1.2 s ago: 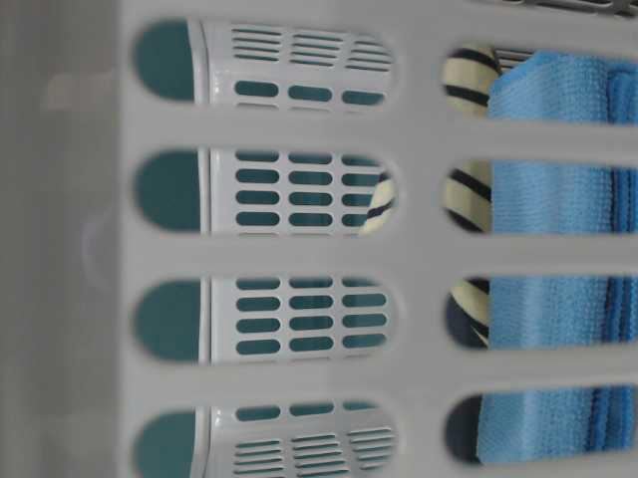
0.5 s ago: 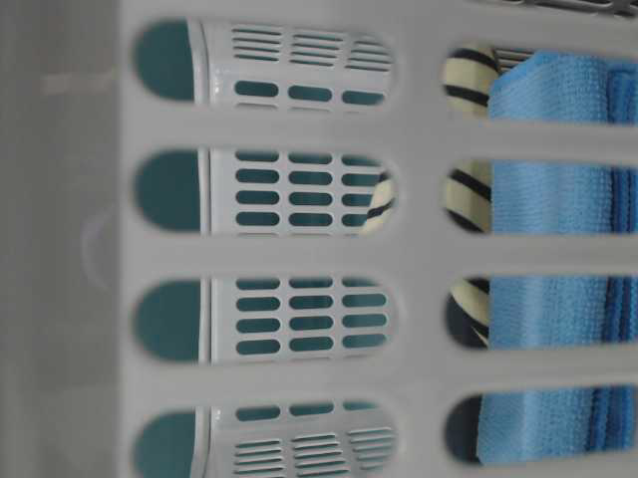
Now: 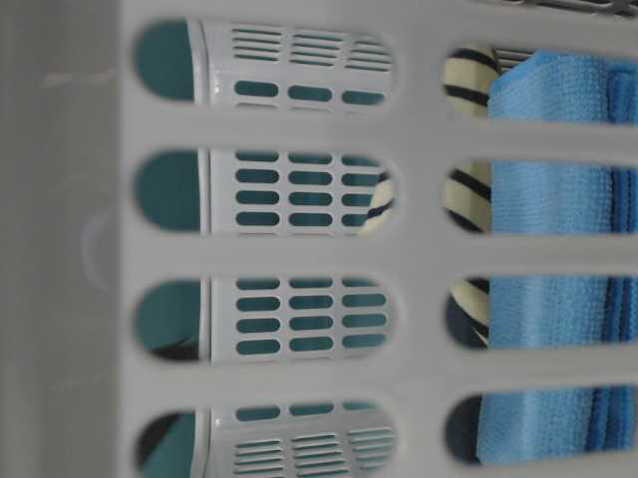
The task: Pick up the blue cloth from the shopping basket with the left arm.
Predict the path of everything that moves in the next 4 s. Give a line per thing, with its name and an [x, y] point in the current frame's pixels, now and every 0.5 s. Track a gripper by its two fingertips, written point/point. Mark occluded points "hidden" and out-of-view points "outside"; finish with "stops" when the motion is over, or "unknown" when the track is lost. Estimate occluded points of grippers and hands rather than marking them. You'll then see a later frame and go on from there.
blue cloth: [564, 259] [566, 260] [567, 260] [551, 262] [236, 265] [101, 262] hidden hidden hidden
robot gripper: outside outside outside [560, 269]/[559, 243] [231, 270]/[231, 247] [94, 269]/[94, 247] outside outside outside

